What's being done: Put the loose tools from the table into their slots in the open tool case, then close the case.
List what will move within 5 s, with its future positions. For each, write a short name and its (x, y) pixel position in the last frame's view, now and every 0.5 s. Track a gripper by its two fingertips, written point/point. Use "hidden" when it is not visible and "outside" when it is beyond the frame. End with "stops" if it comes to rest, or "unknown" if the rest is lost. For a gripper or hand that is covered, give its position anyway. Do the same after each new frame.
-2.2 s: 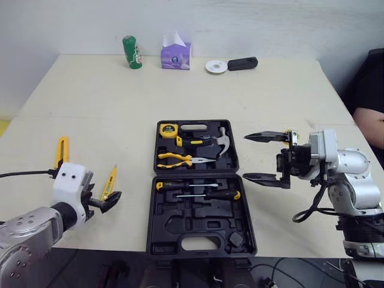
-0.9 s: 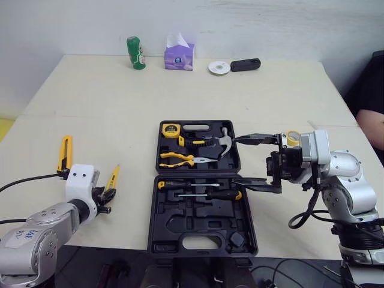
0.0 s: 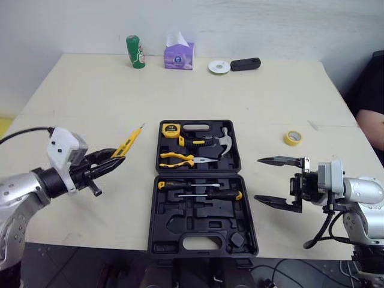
yellow voltage tester pen: (127, 144) (173, 179) (182, 198) (183, 201) stops
left gripper: (118, 149)/(125, 157) (164, 176)/(165, 189) (174, 192)/(174, 205) (174, 196)/(175, 208) (175, 196)/(176, 208) (177, 196)/(178, 208) (178, 196)/(179, 208) (182, 183)/(184, 212) (185, 169)/(190, 200) (183, 164)/(184, 192) (184, 190)/(183, 196)
right gripper: (257, 160)/(254, 197) (262, 165)/(258, 201) (259, 167)/(255, 204) (256, 168)/(251, 204) (255, 169)/(249, 204) (253, 169)/(248, 204) (252, 169)/(246, 205) (250, 169)/(245, 205) (250, 169)/(245, 205) (259, 167)/(252, 202) (261, 168)/(254, 203)

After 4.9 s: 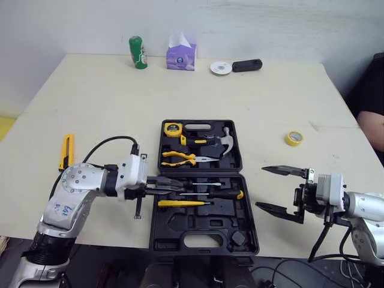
left gripper: (184, 184)/(184, 190) (183, 204)/(183, 209) (183, 206)/(183, 210) (184, 202)/(183, 206) (185, 200)/(184, 204) (186, 200)/(185, 204) (187, 198)/(187, 202) (191, 183)/(191, 187) (90, 155)/(102, 167) (0, 183)/(7, 190) outside
right gripper: (262, 168)/(255, 203) (258, 167)/(252, 203) (255, 167)/(249, 202) (254, 167)/(248, 202) (253, 168)/(247, 203) (252, 168)/(246, 203) (254, 167)/(248, 202) (275, 160)/(264, 193) (343, 164)/(323, 190) (383, 189)/(380, 212) outside

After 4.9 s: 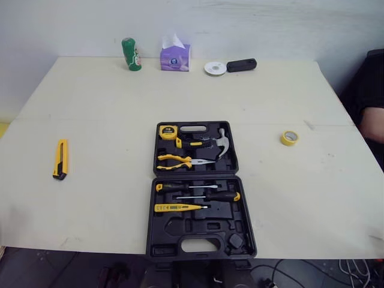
yellow utility knife: (64, 155) (64, 155) (64, 155) (64, 155) (64, 155) (64, 156) (63, 155) (83, 148) (150, 149) (202, 201) (207, 212)
left gripper: outside (0, 172)/(30, 173) (14, 168)/(45, 170) (37, 161)/(69, 164) (51, 156)/(80, 158) (53, 153)/(75, 156) (59, 156)/(70, 158) (77, 150)/(89, 153) (144, 144)/(150, 159) (193, 192)/(195, 211) (199, 204)/(201, 222)
right gripper: outside (368, 162)/(334, 178) (336, 153)/(308, 175) (282, 139)/(264, 171) (246, 133)/(235, 171) (240, 138)/(229, 177) (238, 141)/(228, 180) (242, 143)/(233, 182) (257, 157)/(249, 194) (266, 177)/(261, 214) (266, 189)/(262, 228)

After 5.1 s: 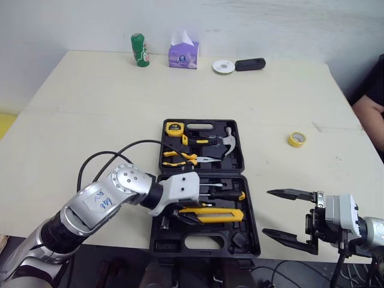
yellow utility knife: (208, 215) (207, 220) (205, 225) (203, 223) stops
left gripper: (200, 207)/(203, 224) (198, 212)/(200, 229) (197, 215)/(199, 235) (199, 207)/(204, 242) (216, 198)/(216, 231) (210, 216)/(208, 222) (209, 225)/(209, 230) (212, 221)/(211, 226) (210, 225)/(209, 229) (209, 218)/(208, 222) (181, 184)/(184, 191)
right gripper: (266, 192)/(262, 230) (267, 191)/(262, 229) (268, 190)/(262, 228) (268, 189)/(262, 228) (268, 184)/(261, 221) (269, 182)/(260, 219) (270, 185)/(261, 221) (269, 184)/(260, 220) (267, 184)/(258, 220) (272, 179)/(261, 213) (303, 168)/(286, 197)

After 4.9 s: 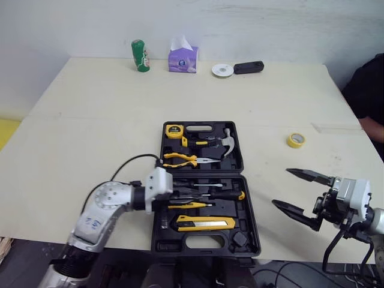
left gripper: (202, 193)/(202, 197) (96, 149)/(116, 166) (4, 173)/(36, 174) (41, 142)/(71, 150) (114, 121)/(135, 140) (156, 121)/(172, 145) (178, 128)/(191, 155) (183, 133)/(194, 160) (183, 136)/(194, 163) (184, 136)/(196, 163) (187, 137)/(197, 165)
right gripper: (286, 169)/(272, 201) (374, 164)/(341, 183) outside (383, 157)/(370, 169) (349, 132)/(322, 146) (313, 123)/(295, 142) (300, 122)/(291, 145) (290, 127)/(286, 152) (283, 127)/(279, 152) (282, 128)/(277, 154) (285, 141)/(283, 146)

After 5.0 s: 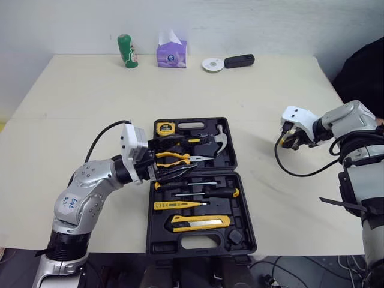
yellow tape roll: (288, 139) (271, 164) (254, 190) (240, 220) (238, 231) (242, 236) (243, 235) (242, 236) (242, 236) stops
left gripper: (187, 137)/(197, 165) (185, 155)/(189, 188) (184, 173)/(181, 211) (174, 188)/(173, 230) (175, 189)/(178, 231) (175, 188)/(178, 230) (175, 186)/(177, 227) (175, 185)/(175, 225) (172, 186)/(172, 225) (170, 186)/(170, 225) (167, 183)/(168, 221)
right gripper: (285, 141)/(283, 146) (271, 167)/(269, 174) (256, 193)/(255, 202) (242, 224)/(241, 235) (238, 231)/(239, 241) (241, 233)/(242, 244) (241, 233)/(245, 247) (239, 234)/(249, 258) (236, 236)/(242, 251) (233, 238)/(234, 244) (228, 237)/(228, 241)

